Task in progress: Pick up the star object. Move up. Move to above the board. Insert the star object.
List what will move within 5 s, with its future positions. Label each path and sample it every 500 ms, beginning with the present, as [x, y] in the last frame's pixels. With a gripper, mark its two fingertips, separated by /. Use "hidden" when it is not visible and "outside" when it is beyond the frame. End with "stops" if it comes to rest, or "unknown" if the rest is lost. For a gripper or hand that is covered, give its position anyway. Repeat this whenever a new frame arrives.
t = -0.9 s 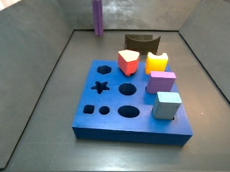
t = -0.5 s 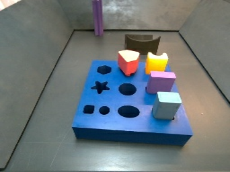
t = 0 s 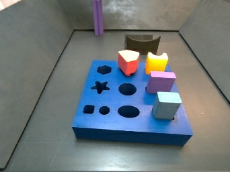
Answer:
purple star peg: [98, 17] [98, 17] [98, 17] [100, 17] [102, 17] [101, 17] [101, 12] [100, 4] [98, 0] stops
gripper: outside [110, 1]/[91, 1] [111, 5]/[93, 5] [111, 7]/[92, 8] [106, 7]/[98, 7] [105, 7]/[97, 7] [106, 2]/[97, 2] outside outside outside outside

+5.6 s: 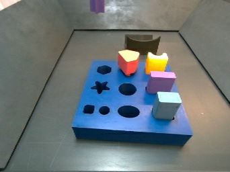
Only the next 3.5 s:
purple star peg: [96, 0] [99, 0] [103, 0] [102, 6] [102, 36] [97, 50] [96, 57] [99, 57]
gripper: outside outside outside outside [115, 17]/[96, 16] [110, 39]/[91, 39] [104, 42]/[86, 40] [110, 42]/[92, 41]

